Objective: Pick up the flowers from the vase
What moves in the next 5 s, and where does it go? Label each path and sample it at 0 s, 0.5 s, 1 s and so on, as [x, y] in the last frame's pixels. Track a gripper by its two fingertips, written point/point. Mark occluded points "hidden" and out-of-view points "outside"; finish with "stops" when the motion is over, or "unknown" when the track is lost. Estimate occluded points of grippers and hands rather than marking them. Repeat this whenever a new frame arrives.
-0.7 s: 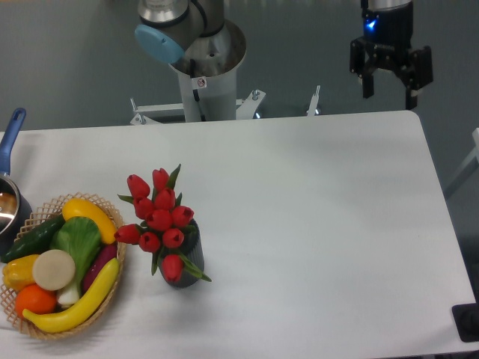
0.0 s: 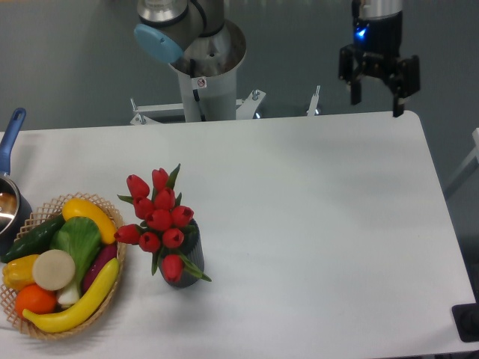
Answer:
gripper: [397, 115]/[358, 103] [352, 136]/[308, 126] [291, 162]/[248, 144] [258, 179]/[219, 155] [235, 213]/[200, 183] [211, 225]/[178, 192] [194, 236]/[164, 203] [185, 244]/[158, 209] [179, 248]/[152, 212] [172, 246]/[154, 222] [167, 242]/[154, 226]

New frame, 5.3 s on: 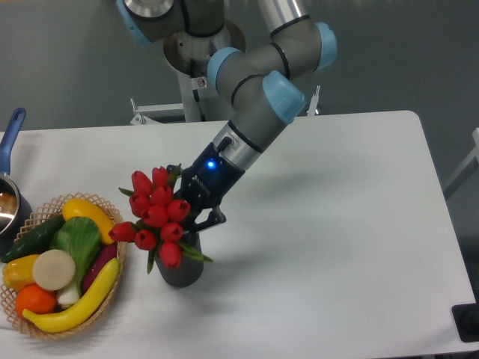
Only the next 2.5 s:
red tulip bouquet: [160, 221] [172, 201] [183, 182] [233, 156] [296, 157] [359, 159]
gripper: [171, 240]/[158, 225] [169, 225]/[154, 210] [178, 208]/[159, 192] [218, 185]/[194, 168] [298, 194]/[272, 180] [360, 197]/[334, 186]

